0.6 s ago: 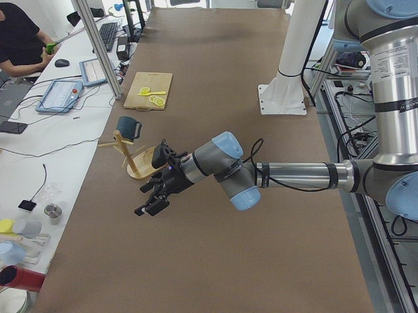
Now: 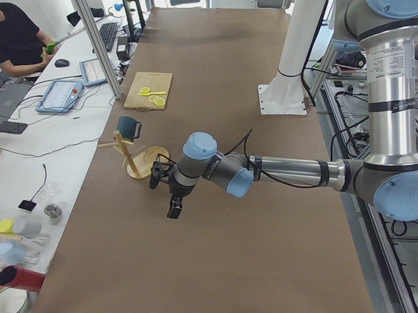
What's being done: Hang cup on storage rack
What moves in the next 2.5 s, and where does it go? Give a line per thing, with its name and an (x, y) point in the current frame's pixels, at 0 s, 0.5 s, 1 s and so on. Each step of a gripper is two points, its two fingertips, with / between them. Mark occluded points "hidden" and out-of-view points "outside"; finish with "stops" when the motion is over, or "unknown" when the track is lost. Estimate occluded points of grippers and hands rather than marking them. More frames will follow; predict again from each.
robot's left gripper: (169, 216)/(172, 194) (181, 203)/(183, 182) (185, 209)/(188, 188) (189, 215)/(190, 192) (191, 219)/(191, 195) (193, 221)/(192, 197)

